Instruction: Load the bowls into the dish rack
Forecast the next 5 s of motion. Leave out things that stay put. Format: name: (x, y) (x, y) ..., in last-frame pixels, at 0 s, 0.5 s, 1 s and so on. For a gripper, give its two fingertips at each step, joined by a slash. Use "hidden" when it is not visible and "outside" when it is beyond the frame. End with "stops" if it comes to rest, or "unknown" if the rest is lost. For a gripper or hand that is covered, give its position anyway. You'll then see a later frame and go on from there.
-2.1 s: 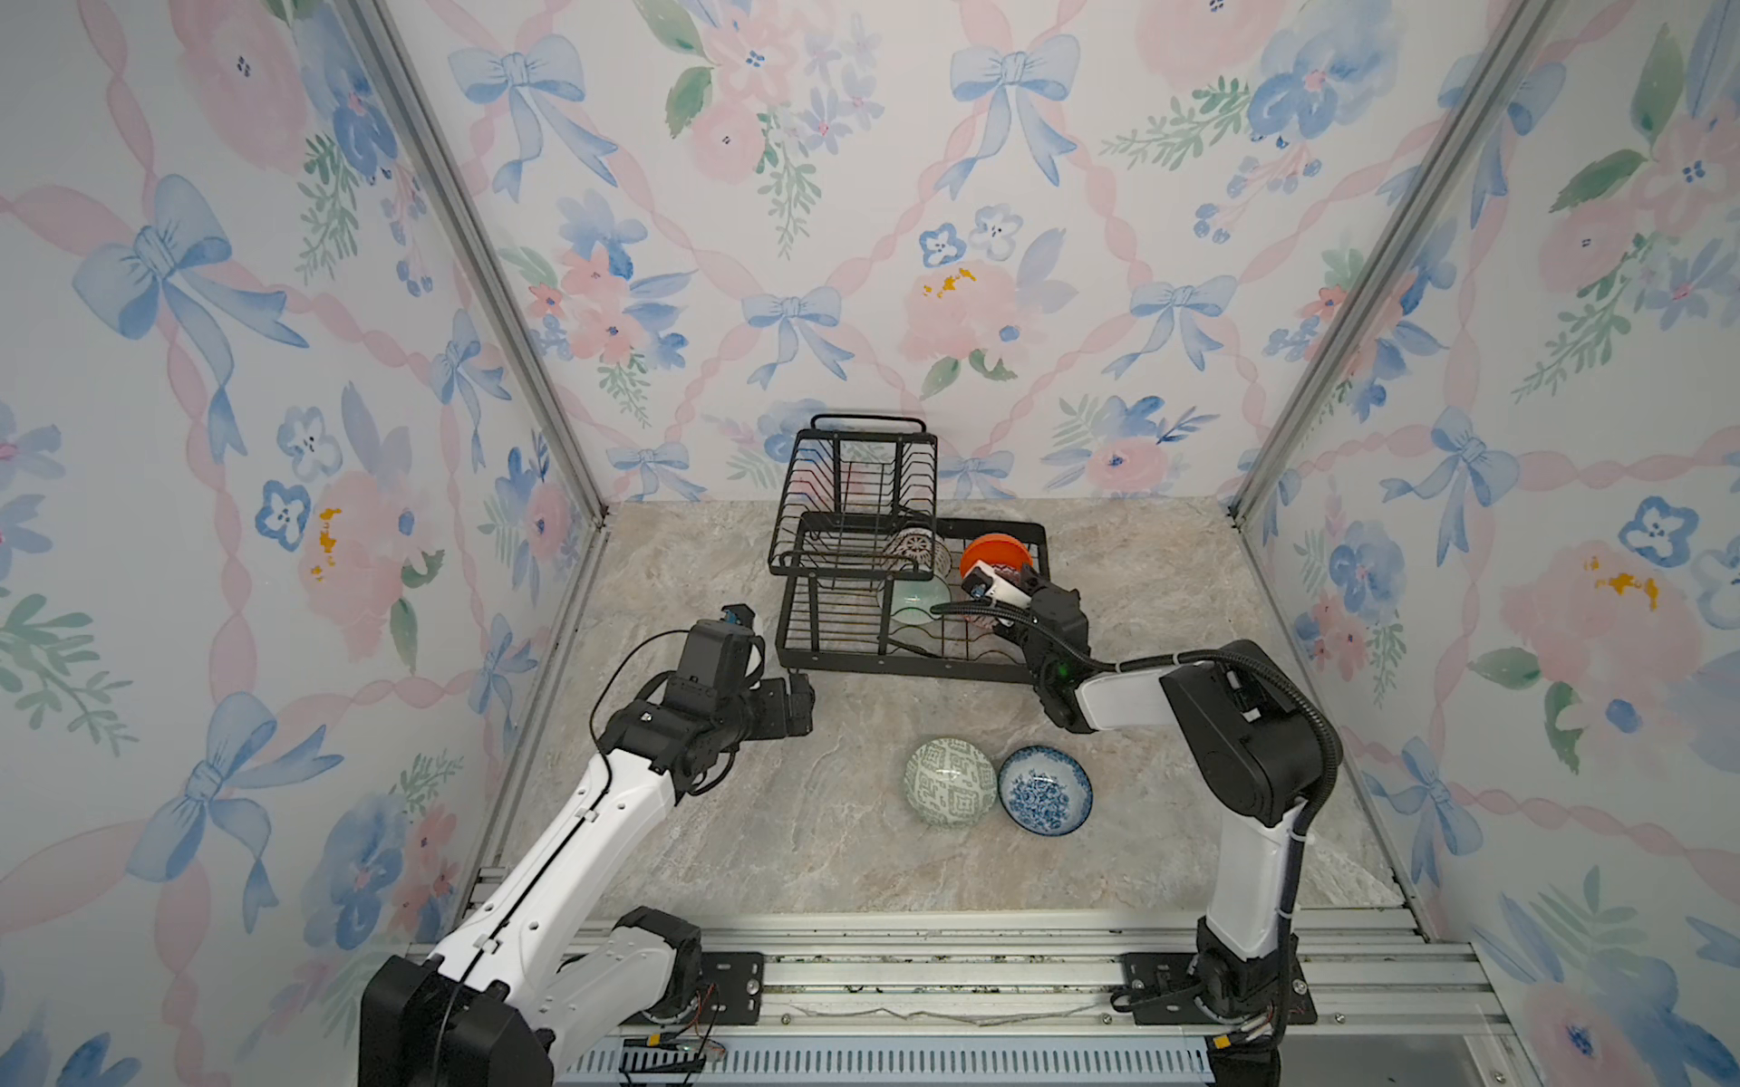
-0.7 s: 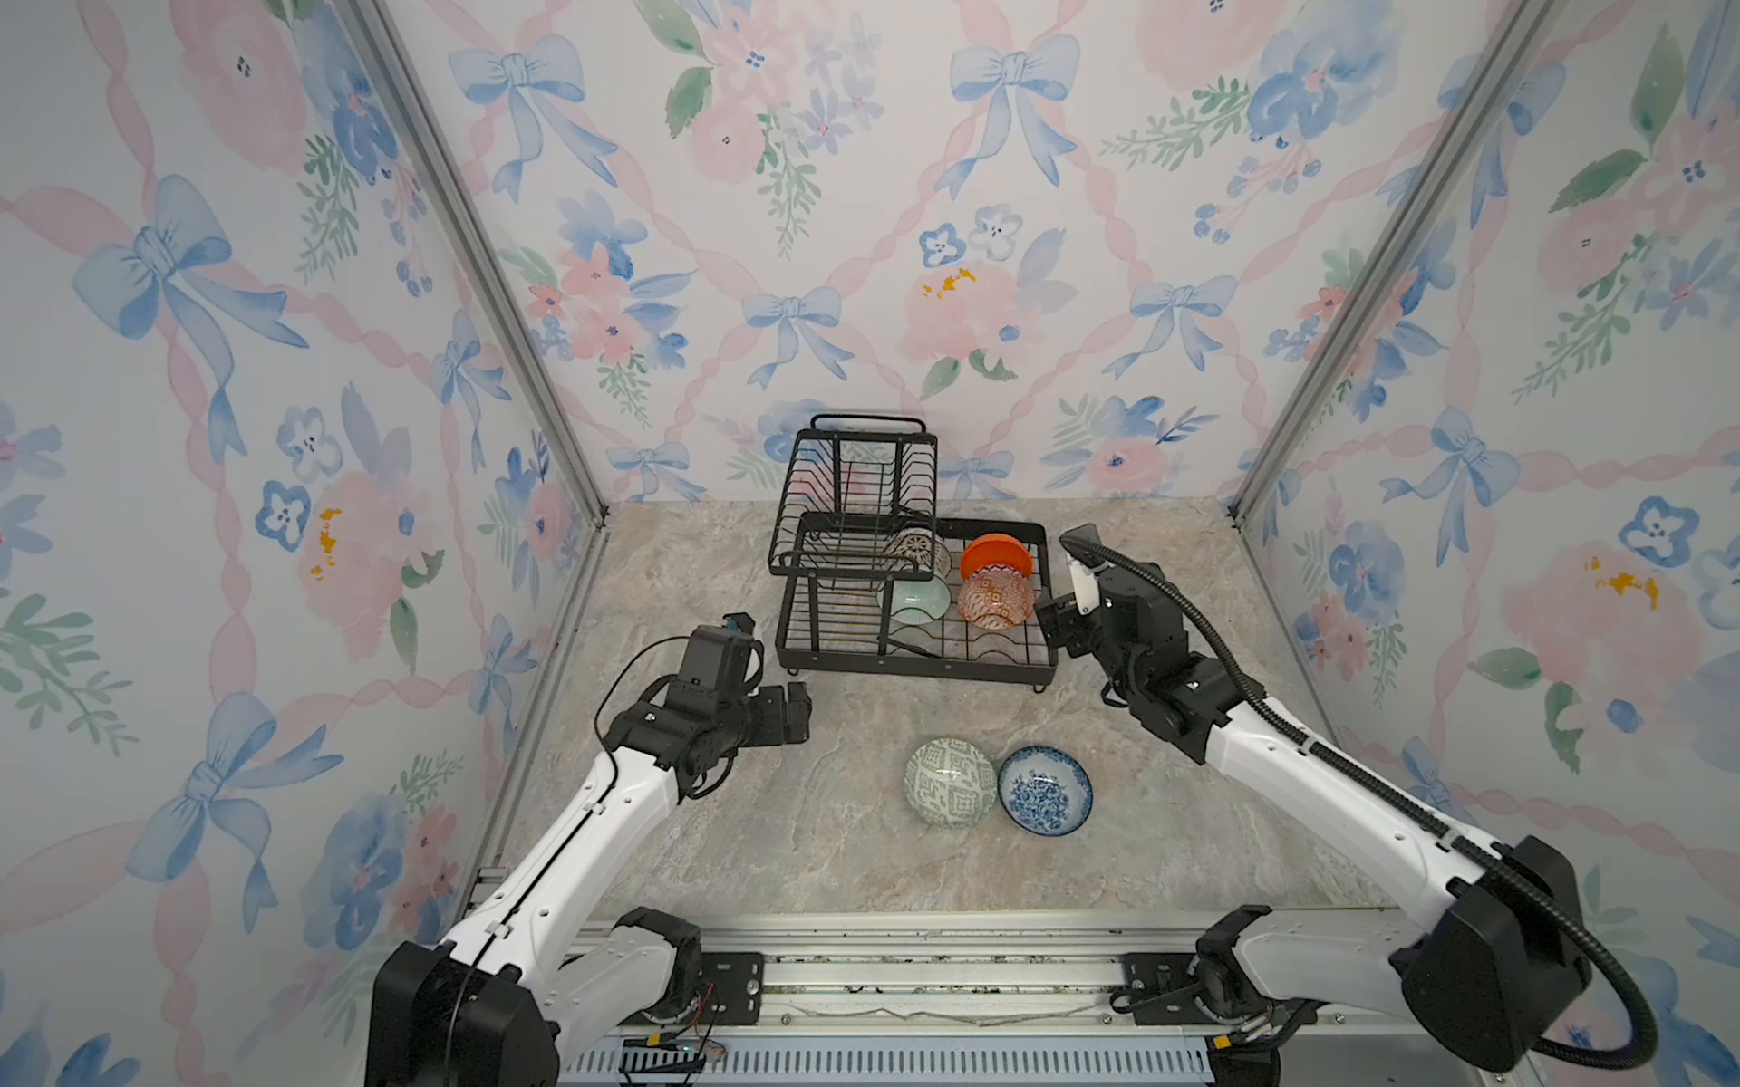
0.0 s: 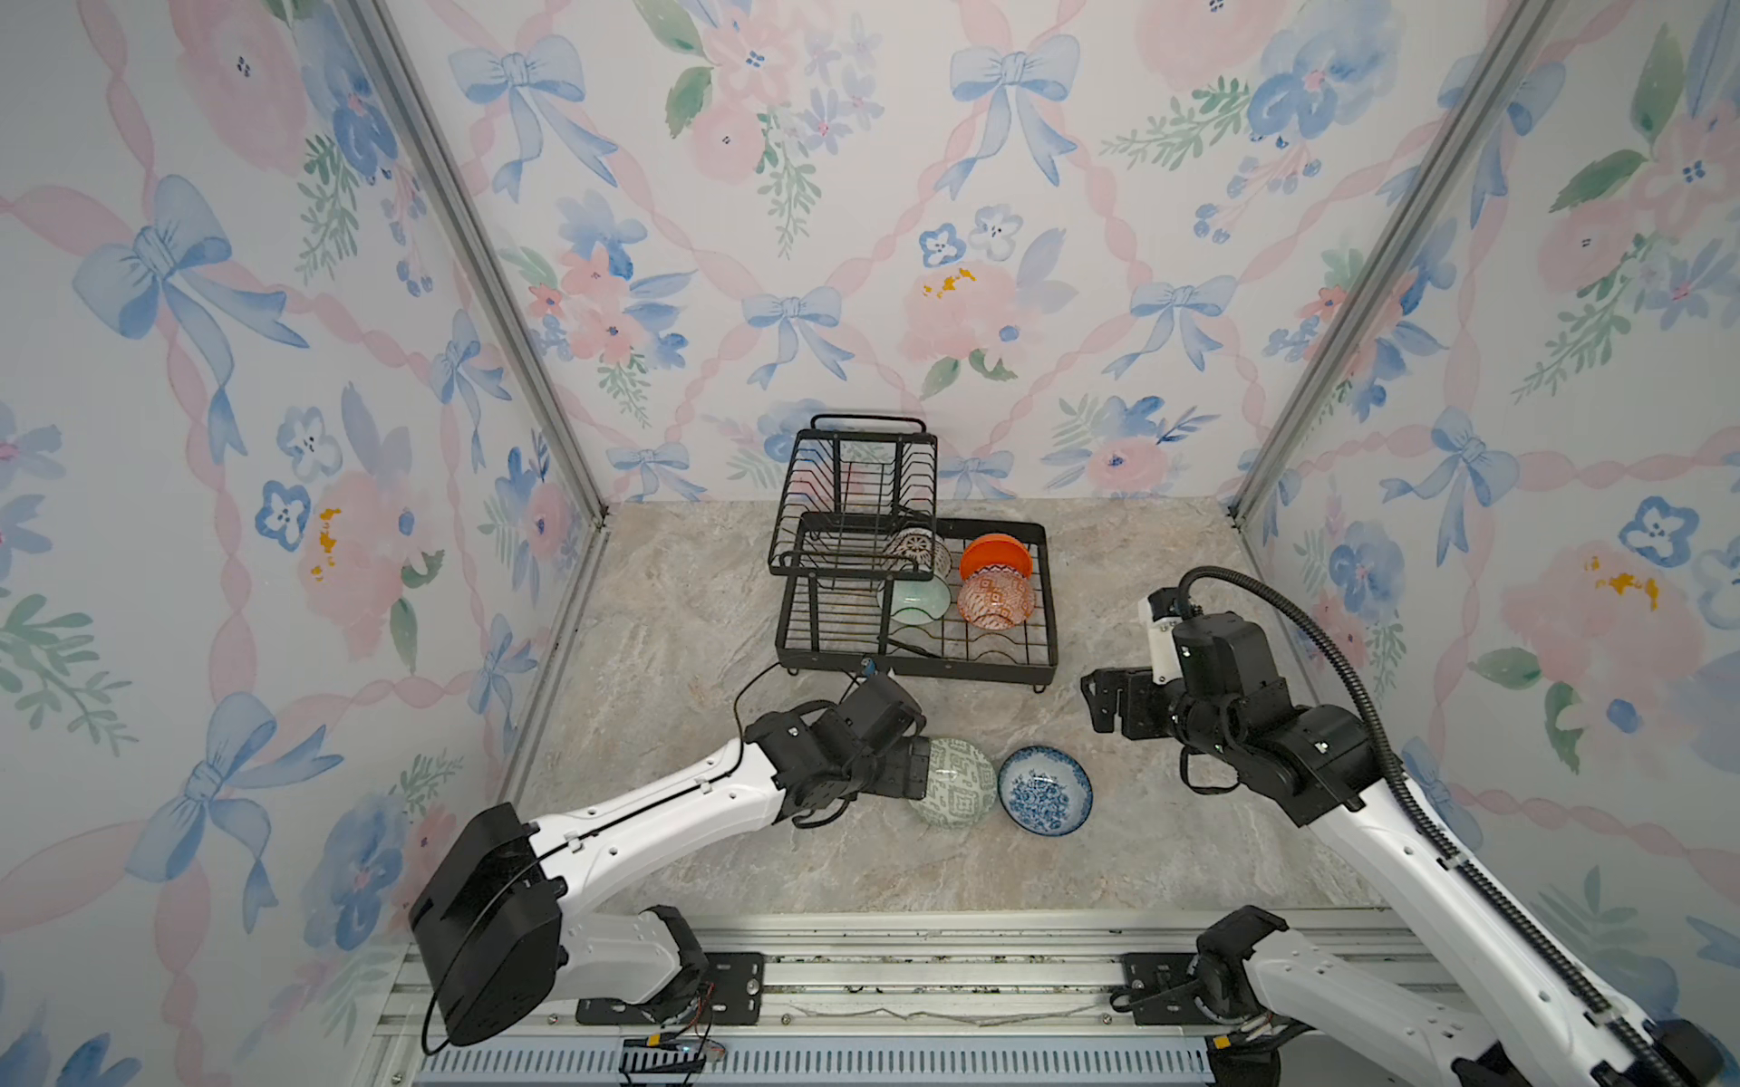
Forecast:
green patterned bowl: (949, 780) (949, 780) (949, 780) (949, 780) (946, 778) (945, 765) (955, 713) (969, 695) (975, 694) (982, 692) (989, 691)
left gripper: (930, 742)/(924, 796) (943, 763)/(932, 814) (941, 769)/(927, 810) (938, 774)/(927, 807) (932, 768)/(923, 801) (929, 754)/(920, 788) (938, 714)/(927, 749) (950, 701)/(939, 736) (956, 699)/(945, 735) (963, 693)/(952, 733) (972, 679)/(959, 732)
right gripper: (1082, 679)/(1096, 728) (1082, 699)/(1096, 748) (1082, 707)/(1096, 753) (1077, 704)/(1093, 750) (1075, 704)/(1091, 752) (1068, 705)/(1088, 753) (1038, 706)/(1071, 752) (1003, 692)/(1034, 734) (1000, 686)/(1025, 724) (1003, 682)/(1022, 718) (1015, 680)/(1028, 719)

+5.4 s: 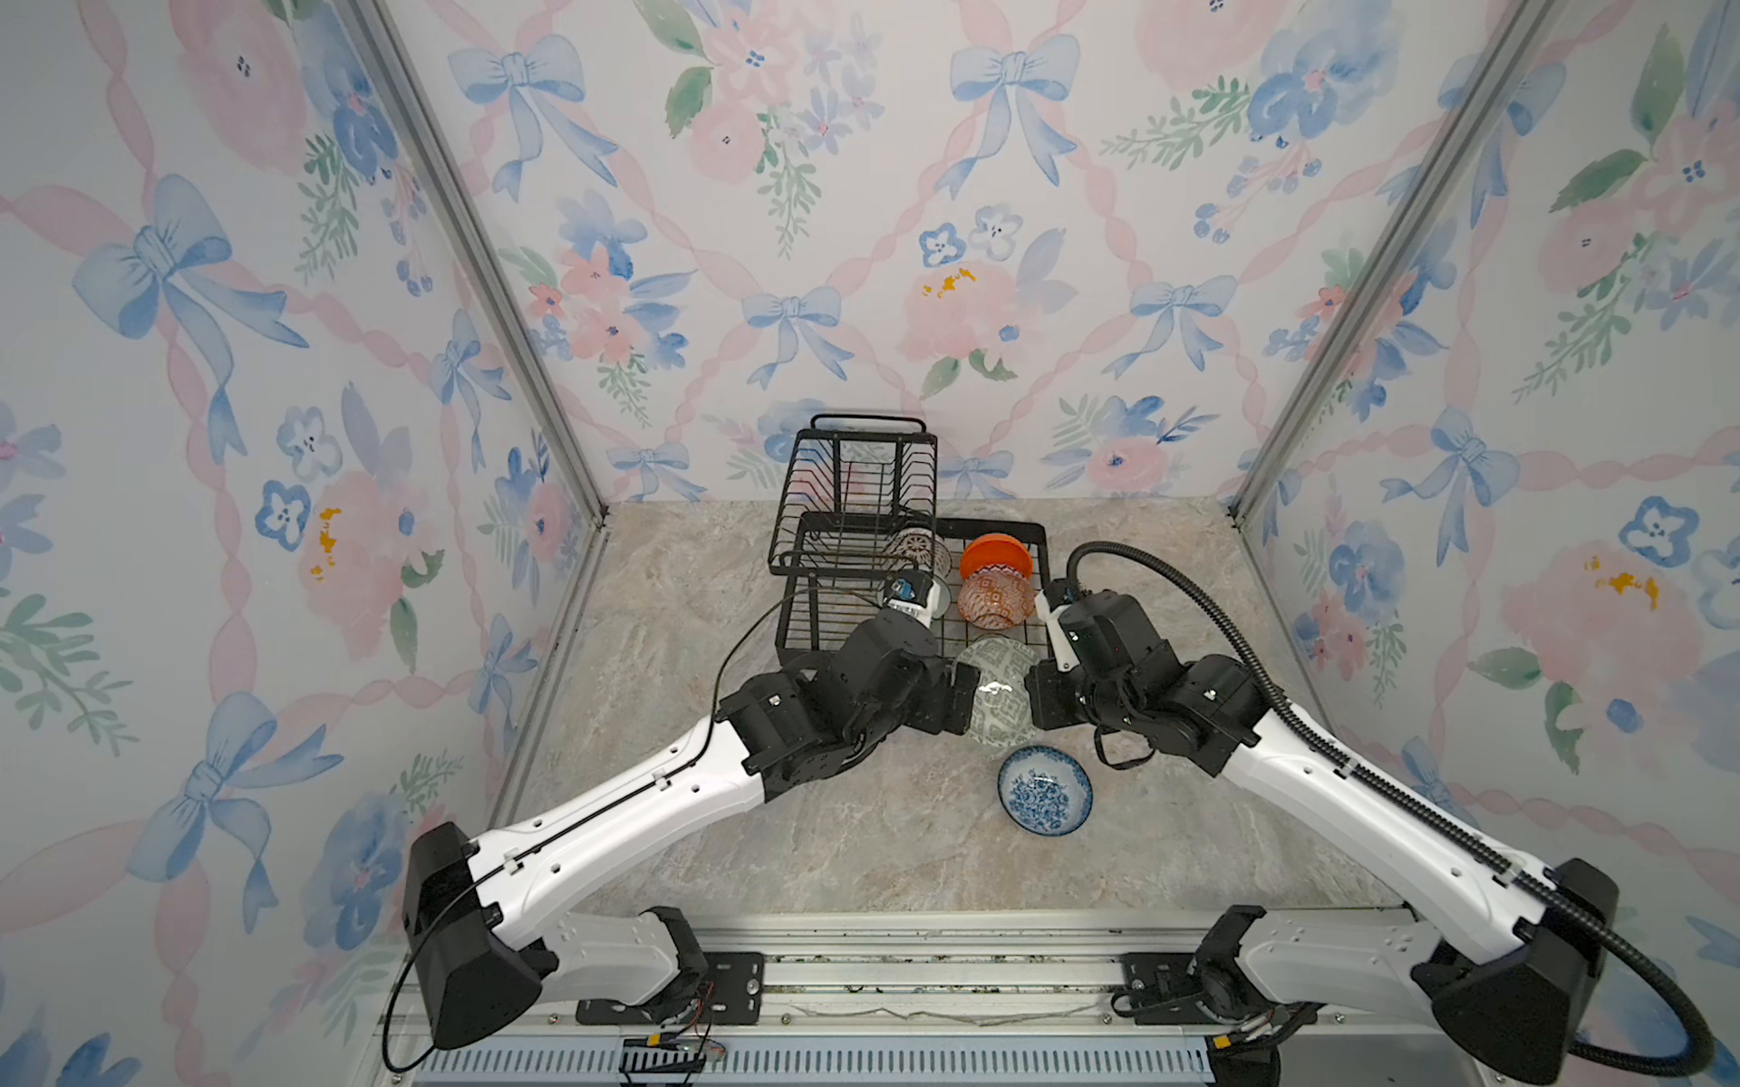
green patterned bowl: (995, 690) (1005, 655) (973, 641) (958, 635) (943, 629) (927, 622) stops
left gripper: (979, 669)/(965, 731) (876, 678)/(870, 745) (797, 671)/(802, 731) (790, 668)/(797, 727) (784, 664)/(791, 724) stops
right gripper: (1025, 679)/(1033, 720) (1033, 661)/(1045, 700) (992, 649)/(1011, 682) (975, 643)/(992, 671) (958, 637)/(973, 660) (941, 630)/(954, 649) (935, 632)/(949, 651) (930, 633)/(944, 652) (925, 634)/(938, 653) stops

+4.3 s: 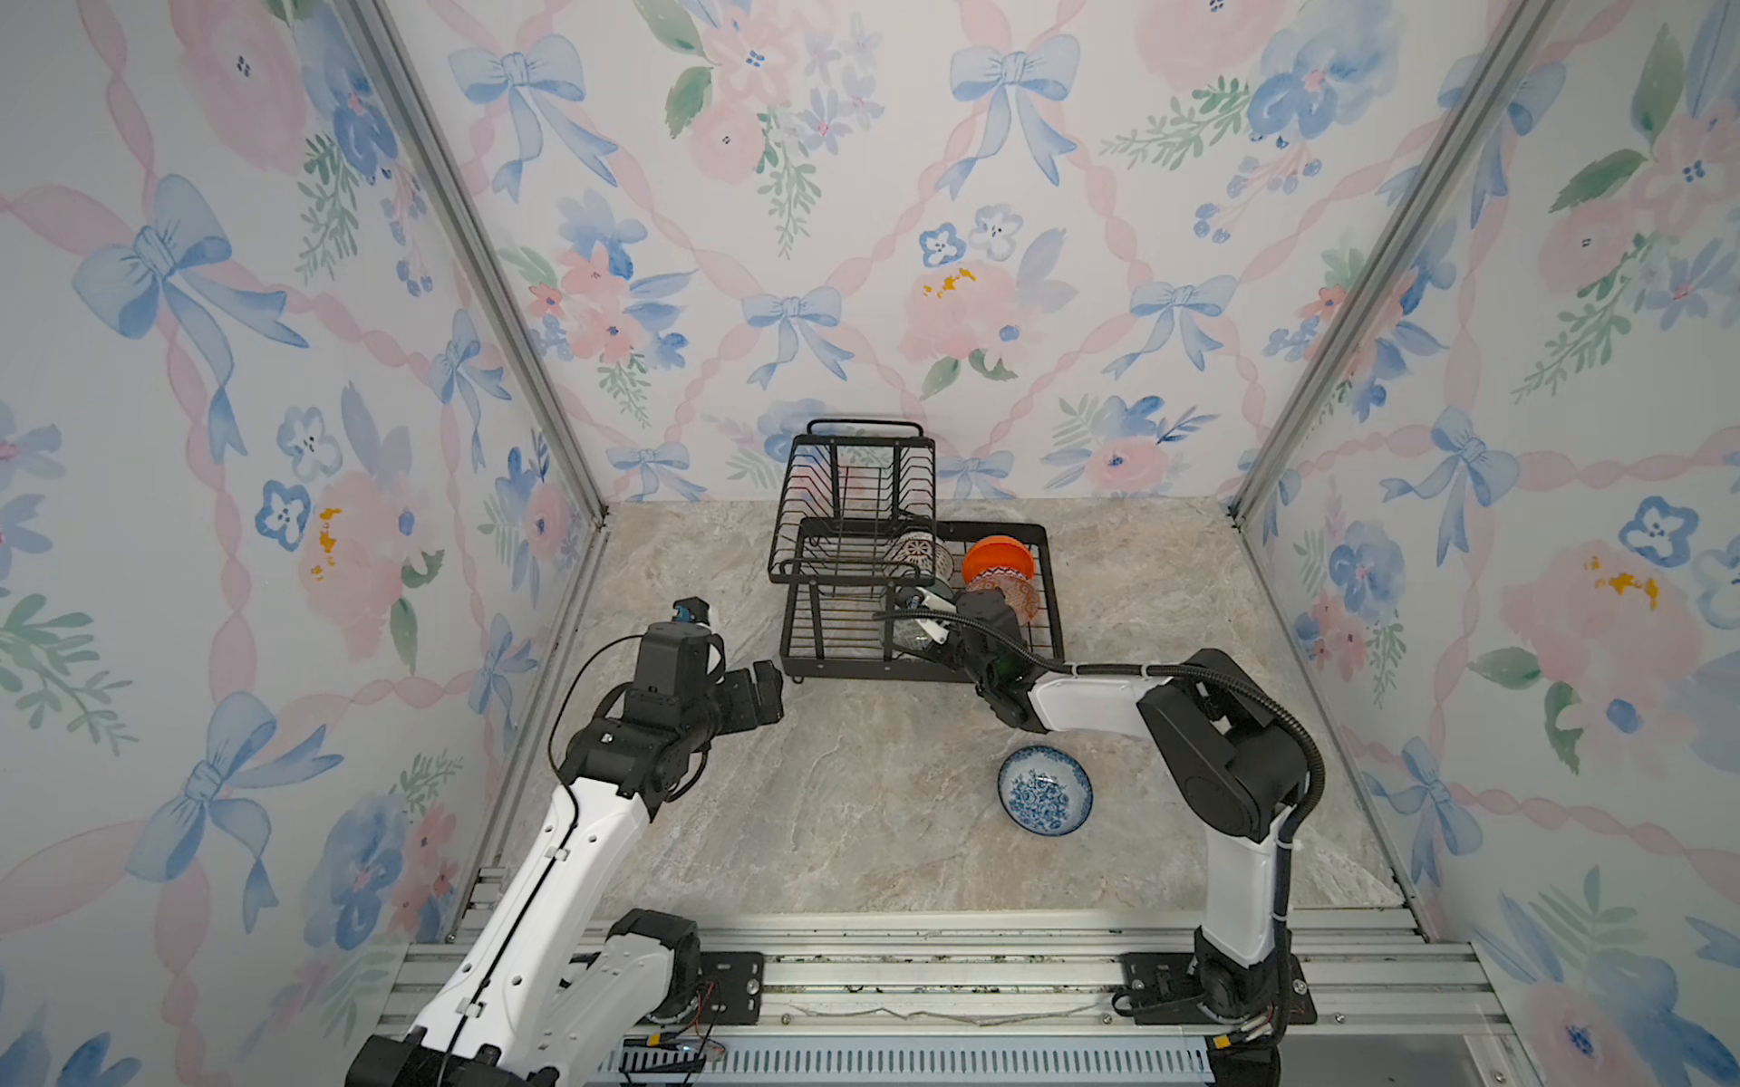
left gripper: (775, 660)/(780, 720) (775, 660)/(780, 720) (773, 666)/(778, 726) (772, 670)/(778, 728) (771, 671)/(777, 729) (771, 671)/(776, 731) (770, 671)/(775, 733) (807, 688)/(806, 751) (866, 714)/(858, 776) (945, 748)/(929, 808) (991, 765)/(973, 822)
right gripper: (922, 636)/(935, 655) (919, 633)/(932, 658) (917, 631)/(929, 660) (916, 629)/(929, 662) (924, 628)/(937, 665) (936, 629)/(948, 668) (949, 630)/(960, 671) (1014, 660)/(1029, 707) (1088, 685)/(1100, 739) (1155, 691)/(1153, 753) (1177, 686)/(1166, 746)

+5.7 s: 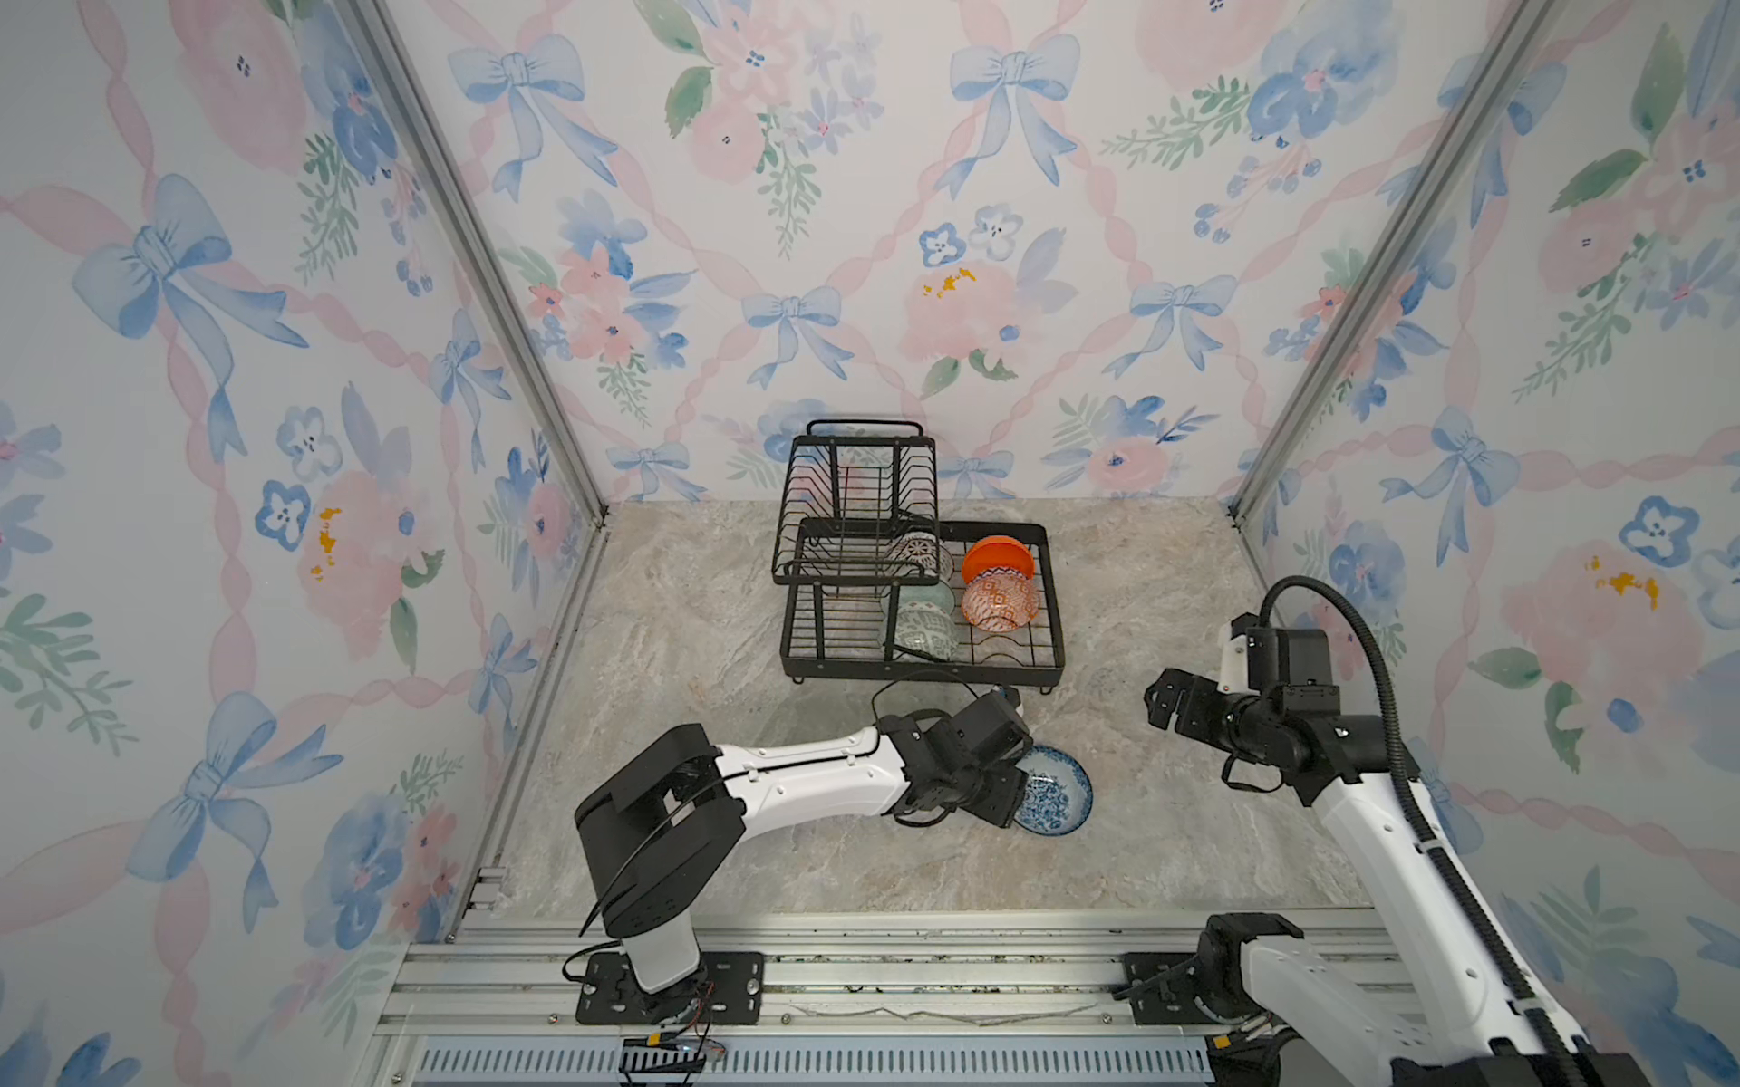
blue and white floral bowl: (1044, 788) (1049, 798) (1047, 794) (1033, 750) (1032, 679) (1040, 645) (1040, 641) (1037, 634) (1036, 623) (1034, 611) (1021, 610)
left gripper: (1028, 774)/(1009, 826) (1031, 776)/(1014, 819) (1028, 770)/(1011, 807) (1012, 741)/(996, 776) (1006, 690)/(991, 726) (1013, 661)/(999, 696) (1011, 656)/(997, 691) (984, 640)/(972, 683) (943, 616)/(934, 672) (903, 592)/(897, 660) (846, 602)/(846, 668)
right gripper: (1164, 671)/(1147, 717) (1162, 671)/(1149, 721) (1159, 674)/(1152, 725) (1138, 678)/(1151, 732) (1098, 679)/(1136, 741) (1072, 648)/(1107, 705) (1060, 622)/(1090, 671) (1058, 615)/(1083, 661) (1059, 607)/(1077, 652) (1060, 599)/(1070, 643) (1045, 607)/(1056, 647)

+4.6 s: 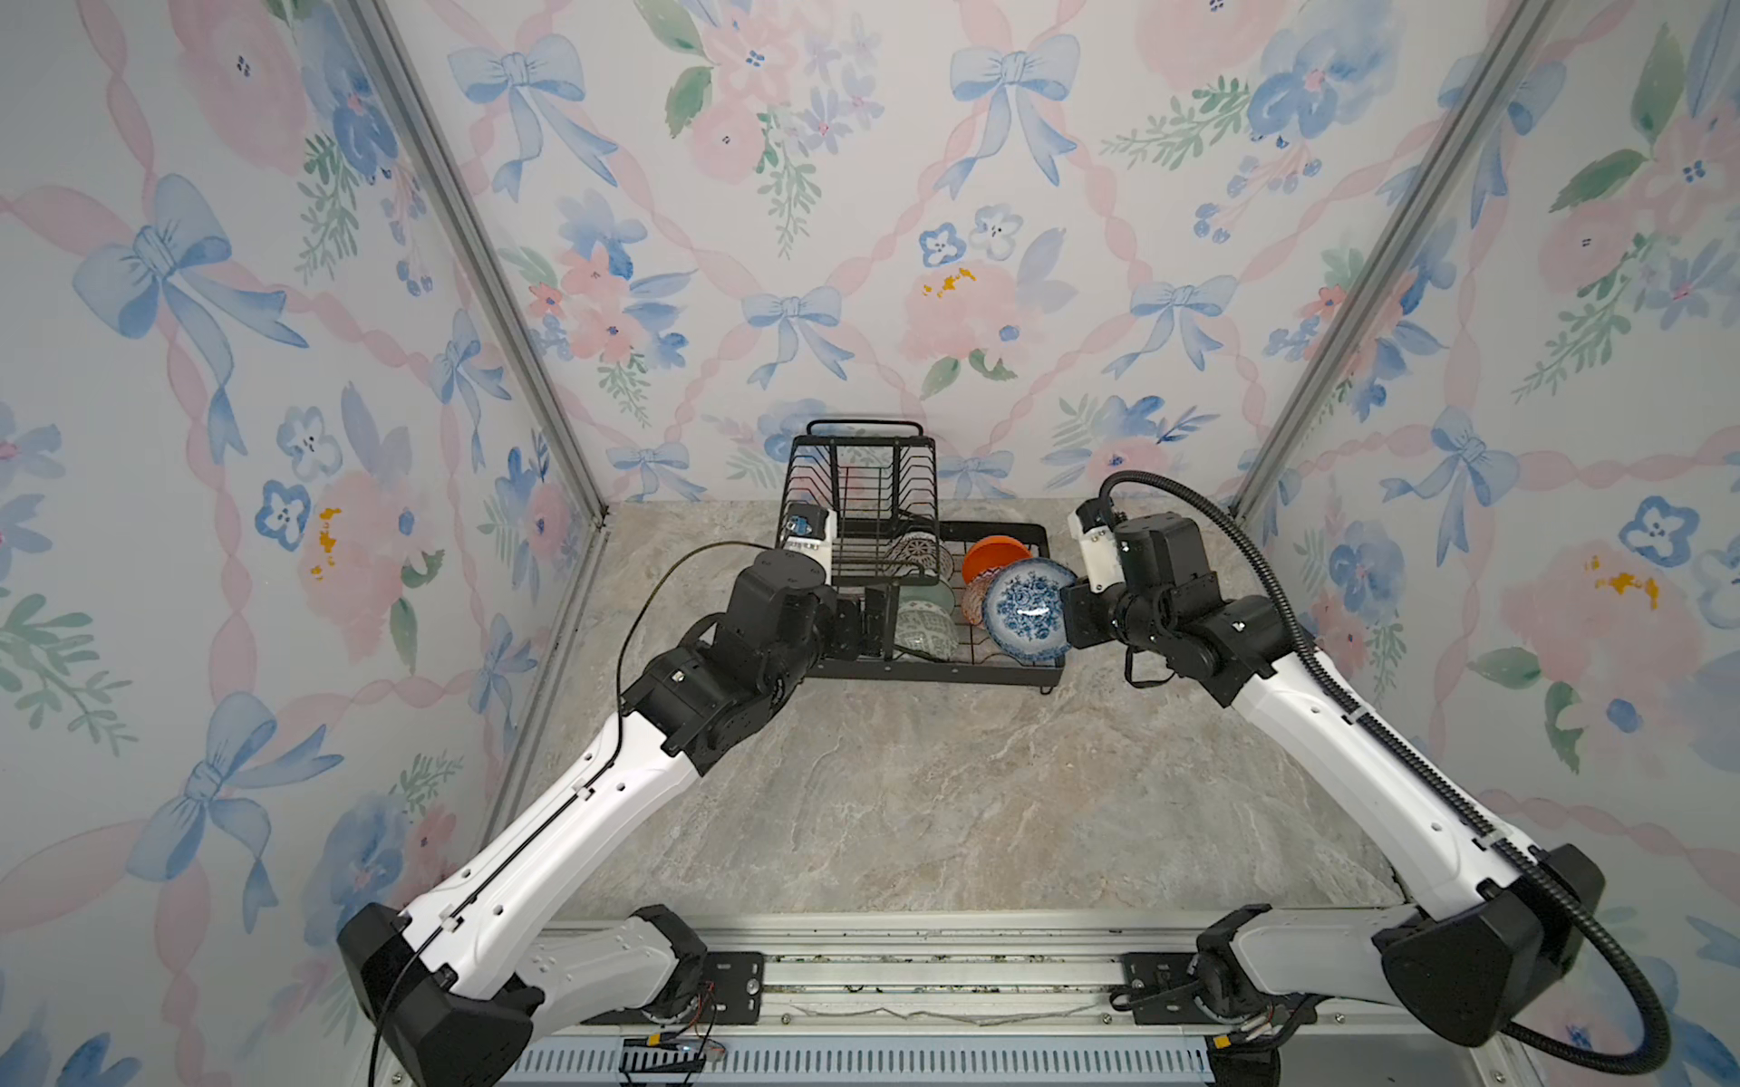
blue and white floral bowl: (1033, 609) (1018, 610) (1003, 611) (999, 615) (997, 619) (996, 624) (998, 631) stops
left gripper: (895, 587)/(889, 658) (834, 606)/(835, 670) (773, 624)/(780, 682) (762, 631)/(770, 688) (763, 635)/(771, 692) stops
right gripper: (1060, 598)/(1069, 641) (1042, 609)/(1052, 649) (1023, 620)/(1036, 656) (1013, 625)/(1027, 656) (1004, 628)/(1018, 654) (998, 633)/(1011, 654) (998, 642)/(1011, 661) (998, 643)/(1011, 662) (999, 639)/(1013, 659) stops

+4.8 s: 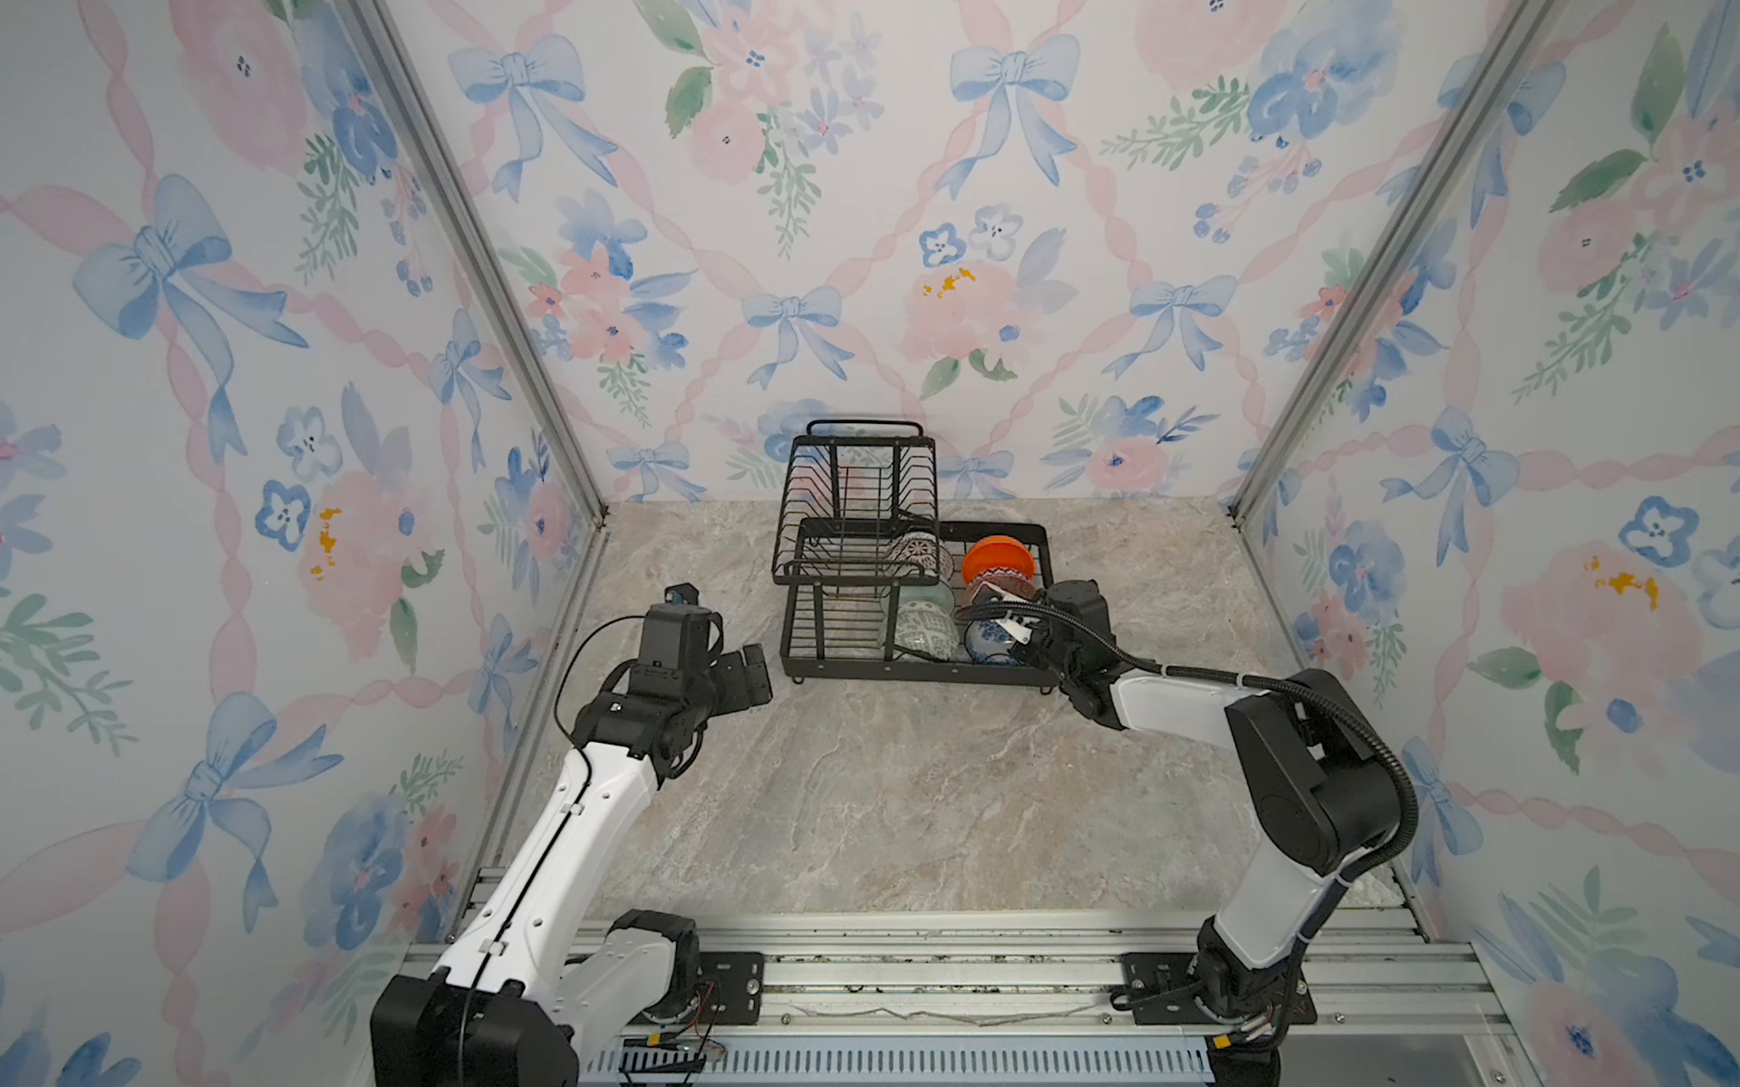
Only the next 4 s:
left gripper: (758, 644)/(769, 701) (758, 644)/(769, 704) (758, 644)/(769, 704) (758, 644)/(769, 701) (745, 647)/(756, 707) (715, 666)/(739, 728) (696, 679)/(721, 736) (712, 671)/(732, 728) (728, 662)/(743, 719)
right gripper: (1003, 630)/(1017, 658) (1000, 628)/(1014, 660) (1003, 628)/(1017, 663) (1011, 633)/(1030, 669) (1060, 611)/(1085, 666) (1126, 655)/(1120, 712) stops

